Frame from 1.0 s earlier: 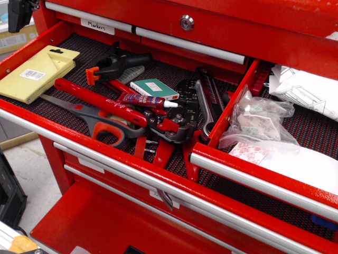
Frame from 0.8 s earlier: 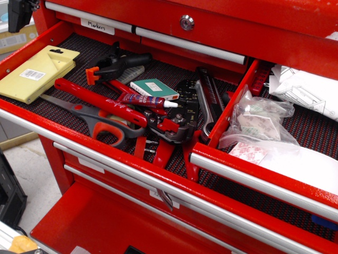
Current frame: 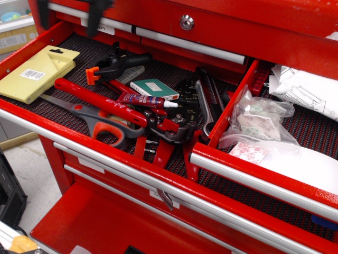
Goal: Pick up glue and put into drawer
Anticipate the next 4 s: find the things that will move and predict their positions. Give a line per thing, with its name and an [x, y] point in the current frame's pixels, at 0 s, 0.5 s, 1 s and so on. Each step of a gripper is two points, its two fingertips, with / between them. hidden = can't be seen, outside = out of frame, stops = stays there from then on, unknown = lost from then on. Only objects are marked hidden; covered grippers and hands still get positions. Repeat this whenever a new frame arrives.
red glue tube with white cap: [147, 101] [147, 101] [147, 101] [147, 100] [148, 100] [154, 97] [222, 21] [302, 41] [295, 115]
black robot gripper: [45, 29]/[91, 36] [119, 62]/[148, 56] [147, 88]/[168, 75] [140, 112]/[159, 96] [143, 112]/[154, 102] [152, 105]/[159, 99] [220, 30]/[228, 27] [304, 52]/[312, 48] [326, 69]/[337, 57]

